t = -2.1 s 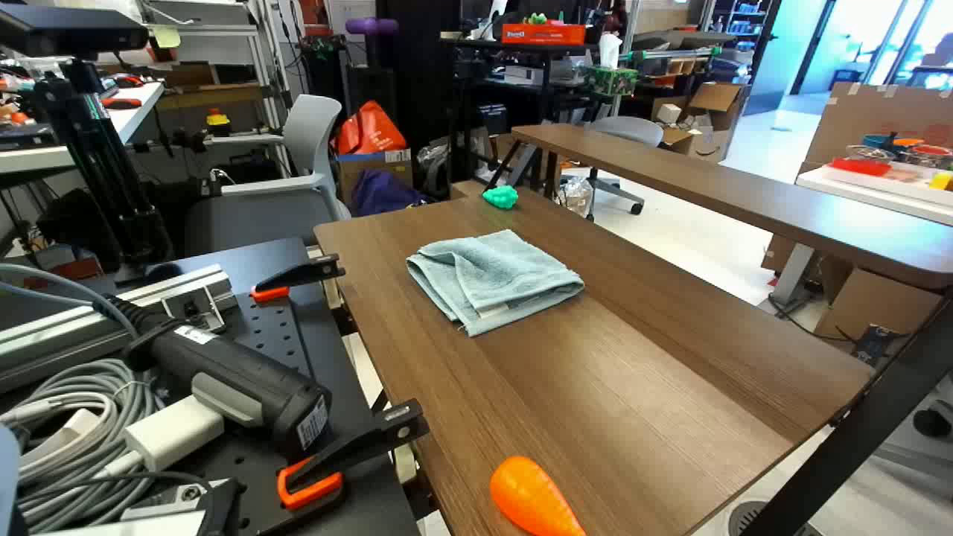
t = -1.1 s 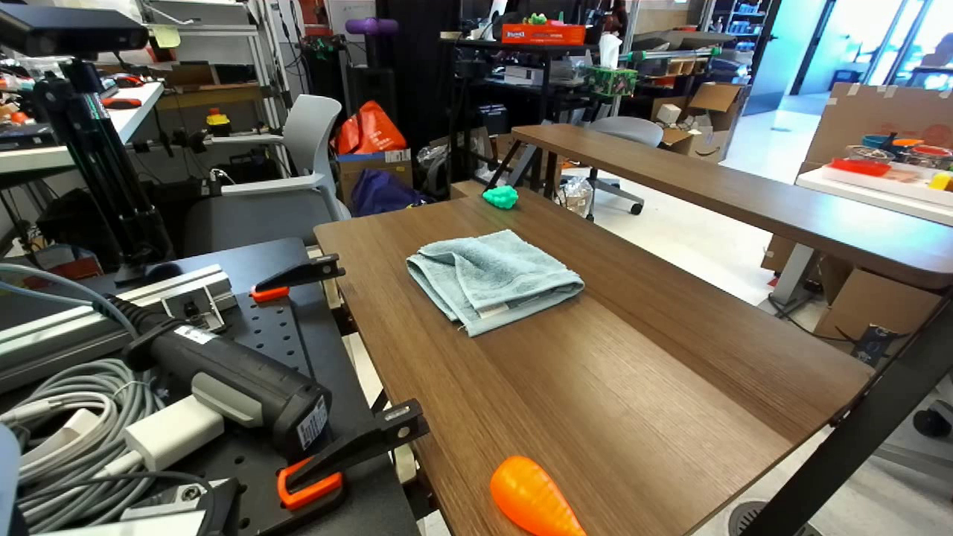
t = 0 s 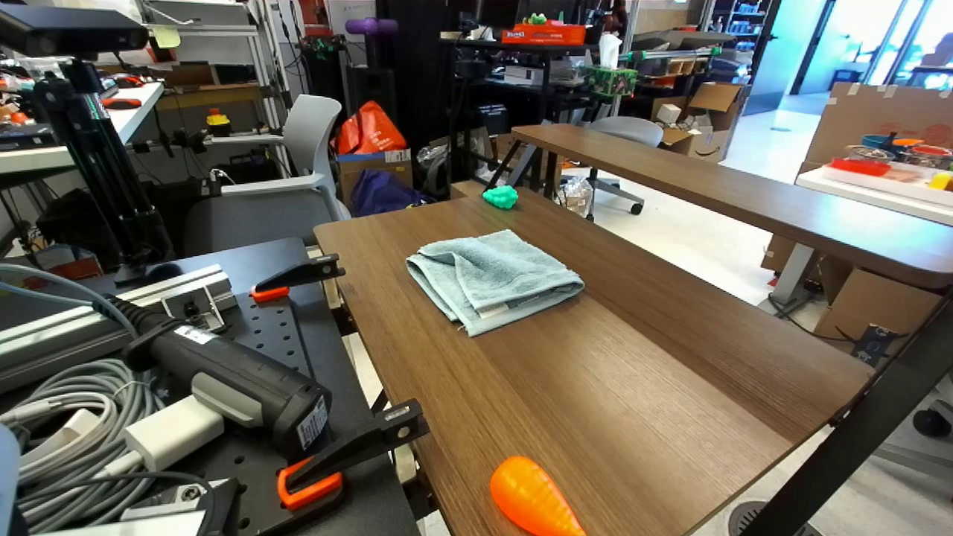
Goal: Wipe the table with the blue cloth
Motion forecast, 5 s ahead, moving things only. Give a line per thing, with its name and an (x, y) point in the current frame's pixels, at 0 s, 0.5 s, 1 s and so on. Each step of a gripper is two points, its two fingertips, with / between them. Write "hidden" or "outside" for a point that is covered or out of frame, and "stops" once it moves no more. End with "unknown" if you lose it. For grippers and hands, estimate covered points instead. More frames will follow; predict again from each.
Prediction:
blue cloth: (493, 280) (493, 280) (493, 280) (493, 280) (493, 280) (493, 280) (488, 275) (480, 267) (472, 259) (439, 253) (404, 247)
gripper: (496, 23)/(463, 10) (462, 184)/(447, 149) (491, 244)/(477, 206) (505, 261)/(491, 229) (503, 264)/(491, 232) (493, 270)/(485, 235) (501, 297)/(493, 261) (503, 299)/(496, 264) (477, 291)/(469, 258) (449, 266)/(437, 239) (409, 273)/(399, 248)

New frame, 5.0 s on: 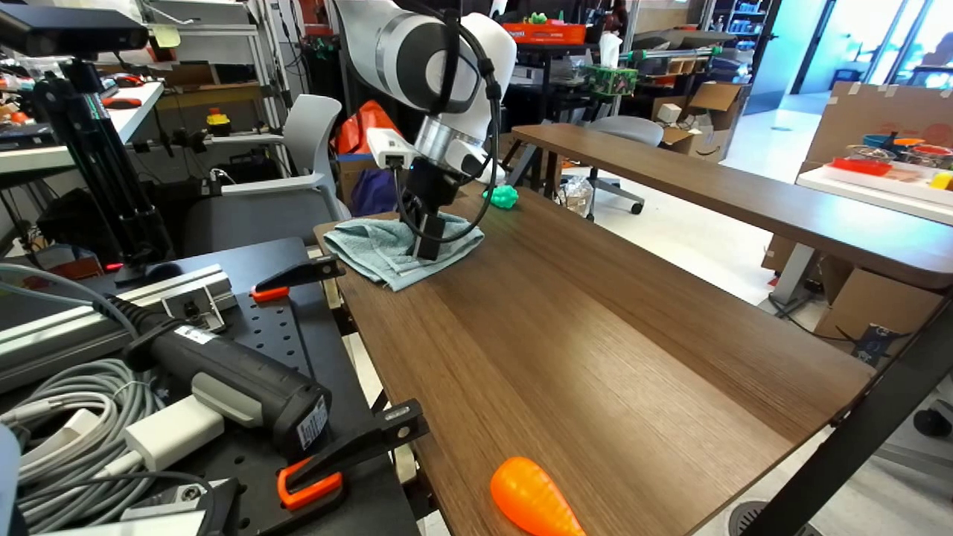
blue cloth: (404, 247) (437, 274) (537, 326) (644, 366) (703, 378) (730, 367) (756, 356) (728, 328) (591, 268) (488, 229) (459, 235)
gripper: (409, 273)/(399, 248) (434, 299)/(429, 271) (520, 362)/(525, 319) (610, 411)/(629, 358) (663, 424)/(691, 373) (707, 429)/(738, 376) (729, 417)/(766, 364) (729, 377)/(756, 316) (576, 285)/(587, 238) (455, 244)/(461, 207) (449, 253)/(453, 221)

